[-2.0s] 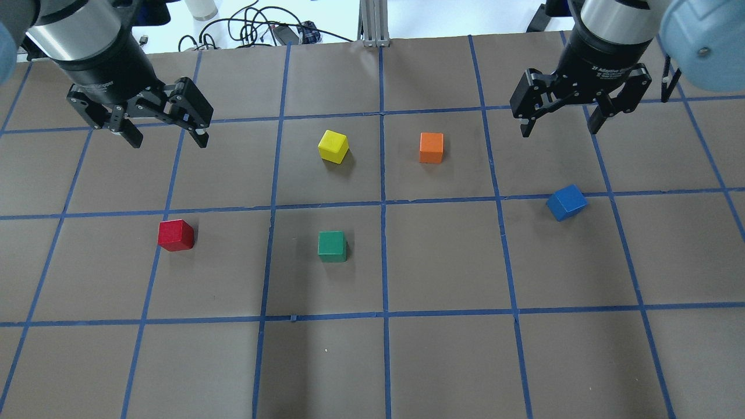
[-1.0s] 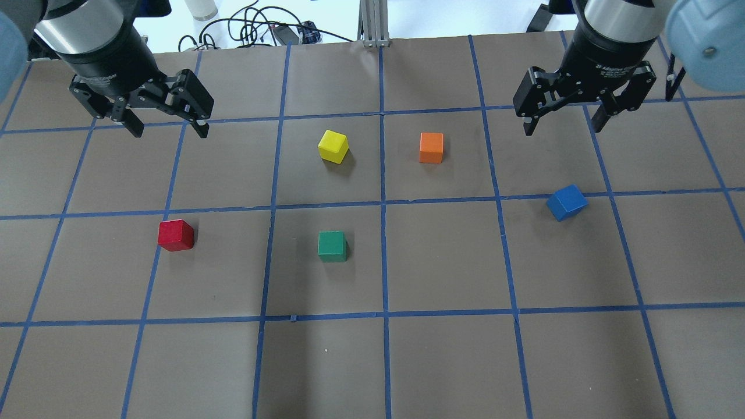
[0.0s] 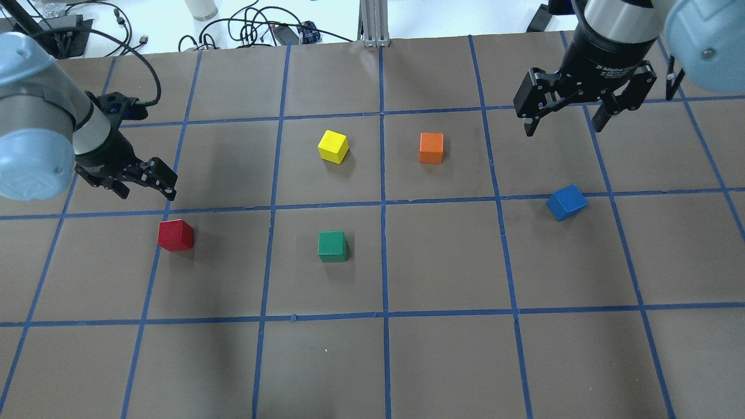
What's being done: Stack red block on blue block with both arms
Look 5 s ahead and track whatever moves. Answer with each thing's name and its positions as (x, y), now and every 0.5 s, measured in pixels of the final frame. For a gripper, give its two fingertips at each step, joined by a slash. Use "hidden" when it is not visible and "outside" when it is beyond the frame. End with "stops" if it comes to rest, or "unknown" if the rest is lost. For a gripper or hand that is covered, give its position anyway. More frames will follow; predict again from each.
red block: (176, 235) (177, 236) (177, 236) (190, 223) (239, 186) (316, 183) (372, 181) (376, 185) stops
robot's left gripper: (125, 192)/(169, 193) (146, 226)/(186, 230) (156, 233)/(191, 237) (163, 217)/(185, 219) (225, 180)/(250, 179) (319, 171)/(344, 169) (357, 180)/(381, 176) (357, 184)/(389, 179) (313, 161)/(355, 158) (208, 139)/(255, 142) (171, 136)/(226, 137)
robot's right gripper: (523, 129)/(582, 125) (523, 129)/(582, 125) (523, 129)/(583, 125) (523, 129)/(583, 125) (523, 129)/(583, 125) (523, 129)/(583, 125) (523, 129)/(583, 125) (524, 128)/(583, 124) (523, 124)/(582, 121) (514, 131)/(570, 128) (468, 126)/(518, 126)

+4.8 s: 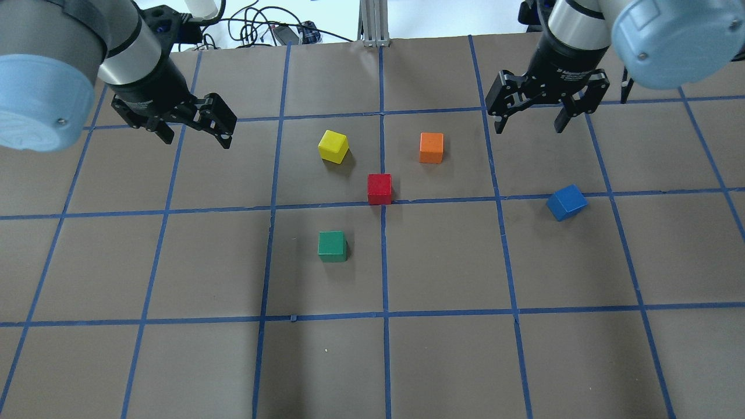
red block: (380, 189) (380, 189) (380, 189) (380, 189) (380, 189) (381, 188) (390, 178) (416, 165) (500, 146) (527, 159) (555, 172)
robot's left gripper: (175, 139)/(227, 142) (178, 127)/(236, 127) (167, 131)/(227, 133) (160, 133)/(220, 135) (160, 132)/(220, 135) (158, 129)/(218, 132) (157, 127)/(218, 129) stops
robot's right gripper: (495, 128)/(548, 127) (432, 129)/(479, 129) (388, 148)/(431, 147) (364, 168)/(405, 166) (362, 180)/(401, 178) (362, 184)/(400, 183) (371, 183)/(394, 182) (394, 161)/(419, 161) (483, 143)/(511, 143) (548, 163)/(574, 158) (559, 174)/(583, 167)

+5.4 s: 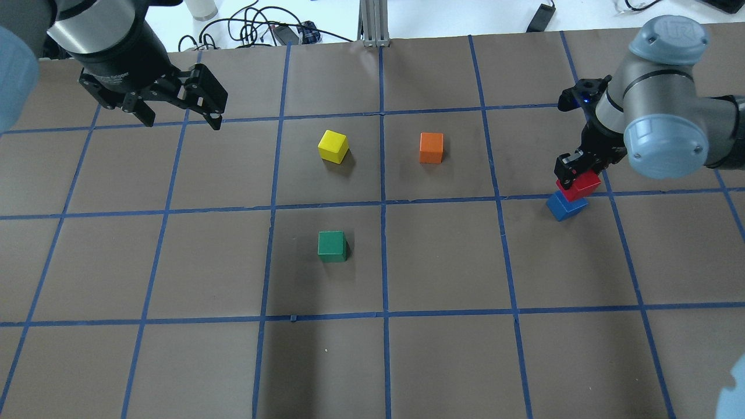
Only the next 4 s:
robot's right gripper: (558, 181)/(580, 172) (557, 185)/(579, 176) (557, 188)/(579, 180) (557, 193)/(579, 186) (551, 193)/(586, 181) (557, 185)/(596, 172) (580, 158)/(633, 153) (544, 140)/(605, 140) (506, 137)/(566, 135)

